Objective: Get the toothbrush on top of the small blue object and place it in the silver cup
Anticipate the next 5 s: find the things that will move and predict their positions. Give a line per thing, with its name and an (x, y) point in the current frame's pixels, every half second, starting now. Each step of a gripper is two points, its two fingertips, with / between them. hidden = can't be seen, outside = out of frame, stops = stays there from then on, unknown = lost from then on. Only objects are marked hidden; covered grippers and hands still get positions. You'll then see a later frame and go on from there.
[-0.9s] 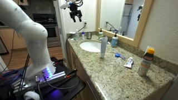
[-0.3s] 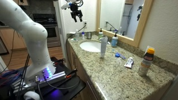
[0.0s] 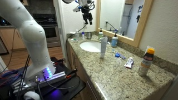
blue toothbrush: (119, 54) (119, 54) (119, 54) (119, 54) (119, 54) (119, 54) (119, 54) (119, 54) (119, 54) (119, 49) (118, 34)
black two-finger gripper: (87, 24)/(91, 24) (94, 27)/(97, 28) (100, 32)/(103, 33) (105, 39)/(109, 38) (110, 45)/(114, 43) (113, 48)/(118, 46) (114, 52)/(120, 50) (112, 53)/(118, 51) (113, 53)/(116, 52) (113, 49)/(114, 48) (112, 35)/(113, 34)

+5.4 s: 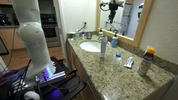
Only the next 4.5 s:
blue toothbrush: (117, 22) (105, 24) (93, 22) (84, 21) (85, 21) (85, 22) (86, 23) (88, 26) (88, 29) (89, 32)
black two-finger gripper: (111, 23)/(112, 22) (100, 24)/(101, 23) (89, 22)/(90, 21) (80, 19)/(81, 19) (81, 19)/(82, 19) (82, 19)/(83, 19) (83, 20)/(84, 20) (86, 24)/(86, 23) (86, 26)/(87, 25) (87, 29)/(88, 28)

